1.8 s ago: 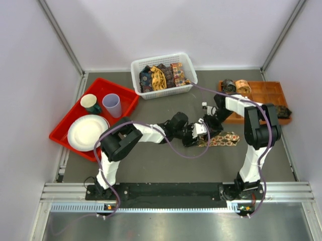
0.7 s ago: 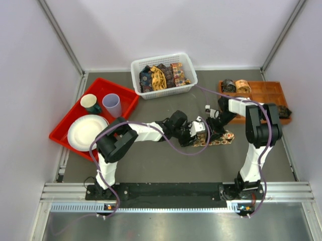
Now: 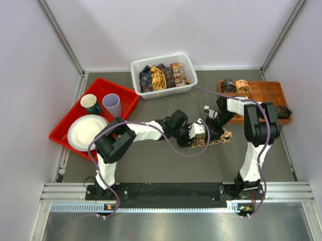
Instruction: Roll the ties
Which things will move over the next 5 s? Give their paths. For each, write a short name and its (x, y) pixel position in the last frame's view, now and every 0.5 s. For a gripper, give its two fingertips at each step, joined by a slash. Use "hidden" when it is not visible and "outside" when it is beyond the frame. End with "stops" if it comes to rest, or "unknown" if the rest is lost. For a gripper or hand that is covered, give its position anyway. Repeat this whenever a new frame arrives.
orange floral patterned tie: (211, 139) (211, 139) (210, 139) (210, 139) (210, 139) (211, 139) (212, 139) (213, 139) (209, 139) (204, 140) (204, 140)
robot's left gripper: (190, 139)/(191, 146) (189, 139)/(190, 146) (189, 139)/(190, 146) (189, 139)/(190, 146) (187, 137)/(190, 147) (186, 128)/(190, 143) (193, 129)/(198, 144) (199, 134)/(202, 145) (196, 137)/(197, 145) (191, 139)/(192, 146) (191, 139)/(192, 146)
robot's right gripper: (206, 143)/(207, 143) (197, 135)/(203, 137) (195, 139)/(197, 140) (195, 140)/(195, 140) (199, 141)/(199, 141) (202, 142)/(202, 142) (203, 142)/(203, 142) (203, 142)/(203, 142) (201, 141)/(202, 141) (197, 135)/(201, 136) (192, 140)/(195, 141)

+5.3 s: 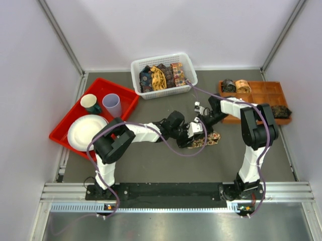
robot's left gripper: (191, 139)/(192, 146) (191, 135)/(195, 147) (198, 137)/(199, 144) (195, 136)/(197, 143) (196, 136)/(197, 143) (194, 133)/(197, 144) (197, 134)/(199, 146) (203, 135)/(204, 143) (193, 137)/(195, 144) stops
robot's right gripper: (194, 140)/(194, 140) (197, 141)/(197, 141) (199, 141)/(199, 141) (201, 137)/(203, 138) (194, 136)/(198, 137) (199, 138)/(199, 138) (205, 139)/(205, 139) (206, 139)/(206, 139) (200, 137)/(202, 137) (194, 137)/(197, 137) (197, 138)/(197, 138)

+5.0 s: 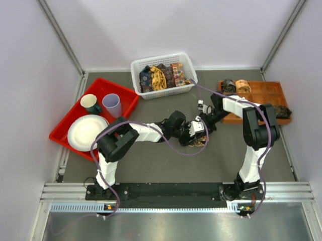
robot's left gripper: (193, 137)/(195, 144) (193, 137)/(195, 144) (193, 136)/(195, 144) (196, 135)/(198, 145) (199, 134)/(201, 145) (203, 135)/(204, 144) (199, 138)/(199, 145) stops
robot's right gripper: (197, 138)/(197, 138) (197, 136)/(201, 137) (197, 138)/(197, 138) (201, 139)/(201, 139) (205, 140)/(205, 140) (207, 141)/(207, 141) (206, 139)/(209, 139) (199, 134)/(209, 138) (195, 139)/(203, 142) stops

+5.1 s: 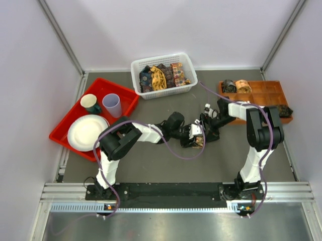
robot's left gripper: (197, 139)/(197, 146) (197, 139)/(197, 146) (197, 139)/(197, 146) (190, 136)/(193, 150) (182, 136)/(186, 150) (194, 135)/(198, 150) (197, 139)/(199, 150) stops
robot's right gripper: (194, 137)/(203, 142) (195, 138)/(201, 141) (198, 139)/(198, 139) (198, 138)/(199, 139) (199, 138)/(199, 139) (199, 138)/(200, 138) (199, 138)/(200, 139) (198, 139)/(201, 140) (197, 141)/(203, 143) stops

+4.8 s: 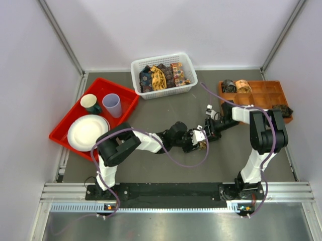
robot's left gripper: (197, 140)/(198, 147) (197, 140)/(199, 147) (197, 140)/(199, 146) (197, 140)/(199, 146) (197, 139)/(200, 146) (194, 136)/(199, 147) (186, 134)/(192, 148) (189, 135)/(193, 148) (191, 138)/(194, 146) stops

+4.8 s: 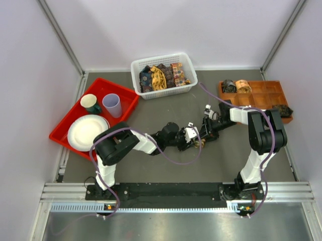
orange floral patterned tie: (199, 143) (199, 143) (198, 144) (198, 143) (199, 142) (199, 142) (199, 141) (199, 141) (199, 140) (199, 140) (208, 126)
robot's left gripper: (192, 139)/(194, 144) (187, 131)/(194, 146) (192, 131)/(195, 147) (198, 131)/(201, 147) (199, 139)/(200, 145) (198, 137)/(200, 144) (198, 134)/(200, 141) (198, 134)/(200, 141) (195, 128)/(200, 142) (192, 130)/(197, 145) (187, 125)/(193, 140)
robot's right gripper: (196, 141)/(199, 142) (196, 141)/(199, 142) (196, 142)/(199, 143) (196, 142)/(199, 143) (195, 142)/(198, 143) (194, 141)/(199, 143) (193, 142)/(199, 144) (194, 142)/(199, 144) (195, 141)/(199, 143) (195, 141)/(199, 143) (203, 133)/(207, 135)

